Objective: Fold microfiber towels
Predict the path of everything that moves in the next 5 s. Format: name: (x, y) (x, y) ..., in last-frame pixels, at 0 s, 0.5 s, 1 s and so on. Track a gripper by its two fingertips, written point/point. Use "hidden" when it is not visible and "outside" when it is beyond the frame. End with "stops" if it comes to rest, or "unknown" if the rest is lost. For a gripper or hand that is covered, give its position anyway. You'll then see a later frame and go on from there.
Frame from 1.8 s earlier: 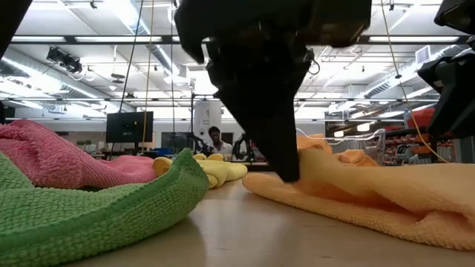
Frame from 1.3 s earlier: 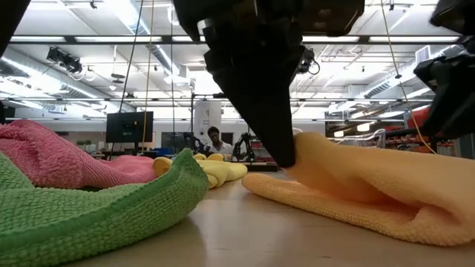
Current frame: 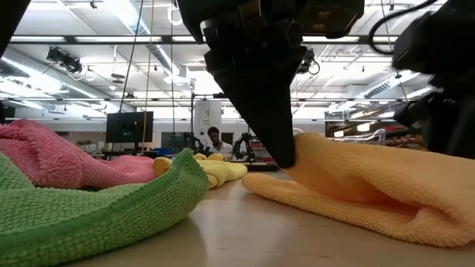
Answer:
orange microfiber towel: (382, 189) (382, 189) (382, 189) (382, 189) (377, 190) (371, 188) (368, 184) (367, 181) stops
robot's left gripper: (287, 165)/(287, 166) (286, 165)/(287, 166) (287, 166)/(287, 166) (287, 166)/(287, 166) (280, 167)/(280, 168) (248, 172)/(248, 173) (246, 171)/(245, 172) (238, 170)/(237, 171) (243, 168)/(243, 170) (249, 166)/(246, 172) (261, 165)/(261, 170)
robot's right gripper: (457, 165)/(430, 170) (452, 155)/(426, 153) (447, 181)/(422, 175) (419, 183)/(405, 178) (403, 164)/(398, 162) (390, 167)/(386, 165) (383, 168)/(380, 166) (375, 151)/(372, 150) (375, 156)/(372, 155) stops

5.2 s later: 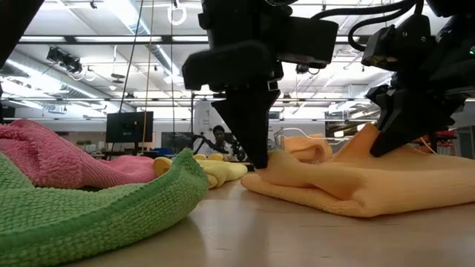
orange microfiber towel: (369, 179) (364, 170) (360, 168) (357, 176) (353, 182) (351, 183) (350, 183) (348, 183) (347, 183) (341, 184) (373, 193)
robot's left gripper: (261, 167)/(261, 167) (253, 151)/(253, 152) (250, 145)/(249, 146) (239, 152)/(238, 155) (240, 145)/(238, 156) (289, 143)/(293, 153) (255, 177)/(255, 185) (259, 165)/(259, 170) (279, 105)/(280, 106) (274, 50)/(275, 46) outside
robot's right gripper: (375, 155)/(372, 154) (368, 141)/(366, 140) (363, 139)/(361, 138) (362, 144)/(359, 143) (389, 161)/(379, 156) (412, 108)/(390, 112) (421, 143)/(397, 145) (441, 126)/(409, 131) (388, 128)/(370, 129) (334, 186)/(332, 184) (399, 211)/(366, 202)

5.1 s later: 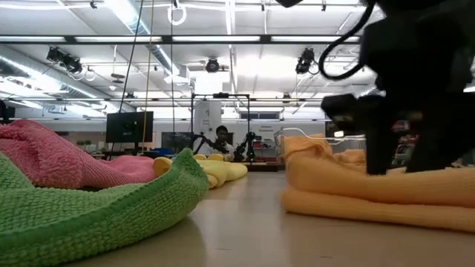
robot's left gripper: (295, 1)/outside (293, 4)/(293, 1) (294, 8)/(295, 5) (289, 8)/(289, 5) (289, 9)/(290, 3) (317, 14)/(319, 11) (317, 75)/(316, 75) outside outside outside (276, 46)/(277, 40)
robot's right gripper: (409, 195)/(374, 188) outside/(432, 101) (388, 146)/(381, 145) (391, 218)/(372, 206) (385, 119)/(362, 120) outside outside outside outside/(457, 128) outside/(414, 164) outside/(424, 189)

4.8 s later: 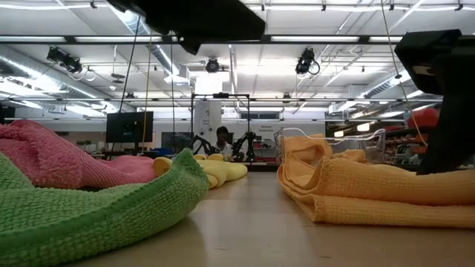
orange microfiber towel: (380, 194) (382, 196) (417, 203) (416, 198) (412, 189) (405, 178) (392, 165) (372, 157) (358, 169) (348, 169) (348, 169)
robot's left gripper: (262, 32)/(262, 28) (314, 43)/(319, 29) (350, 38)/(362, 18) (362, 78)/(378, 67) (366, 28)/(382, 5) (366, 26)/(380, 4) (365, 26)/(378, 6) (347, 64)/(356, 53) (347, 65)/(355, 55) stops
robot's right gripper: outside/(424, 182) outside/(470, 217) outside outside outside (453, 112)/(448, 112) (404, 134)/(401, 135) (374, 137)/(372, 137) (344, 157)/(344, 157) (339, 157)/(335, 162) (328, 147)/(323, 156)

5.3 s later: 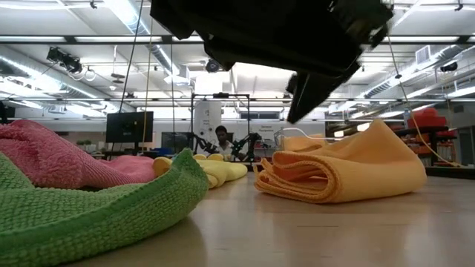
orange microfiber towel: (348, 169) (343, 173) (333, 174) (321, 172) (319, 173) (321, 170) (321, 170) (321, 170) (321, 170) (311, 172) (309, 173)
robot's left gripper: (345, 65)/(353, 57) (331, 68)/(335, 61) (332, 72)/(336, 65) (333, 73)/(337, 67) (331, 91)/(338, 88) (325, 115)/(328, 118) (318, 124)/(321, 126) (319, 133)/(322, 134) (307, 155)/(308, 156) (280, 174)/(280, 175) (279, 174)/(279, 175)
robot's right gripper: (303, 110)/(293, 122) (400, 137)/(363, 146) (342, 158)/(331, 160) (329, 162)/(328, 163) (336, 161)/(326, 159) (344, 102)/(325, 107) (333, 127)/(322, 126) (318, 136)/(313, 135) (331, 138)/(317, 137) (335, 148)/(322, 145) (321, 145)/(315, 142)

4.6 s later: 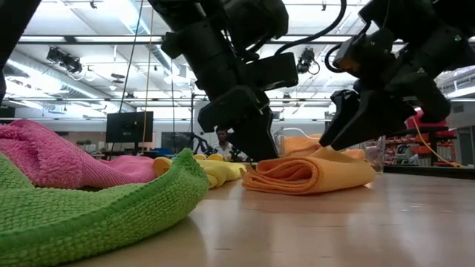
orange microfiber towel: (310, 173) (309, 173) (310, 173) (315, 173) (320, 173) (323, 171) (318, 168) (313, 165) stops
robot's left gripper: (280, 174)/(280, 175) (278, 175)/(278, 176) (278, 175)/(278, 176) (290, 168)/(290, 168) (293, 158)/(293, 159) (295, 162)/(296, 163) (298, 183)/(298, 183) (299, 182)/(300, 183) (300, 181)/(301, 182) (299, 157)/(300, 158) (315, 142)/(316, 142)
robot's right gripper: (333, 148)/(321, 145) (326, 149)/(319, 146) (329, 156)/(322, 158) (319, 174)/(317, 173) (343, 160)/(340, 159) (340, 149)/(336, 149) (326, 143)/(323, 143) (315, 151)/(314, 151) (312, 176)/(311, 175) (316, 179)/(313, 178) (319, 182)/(315, 180)

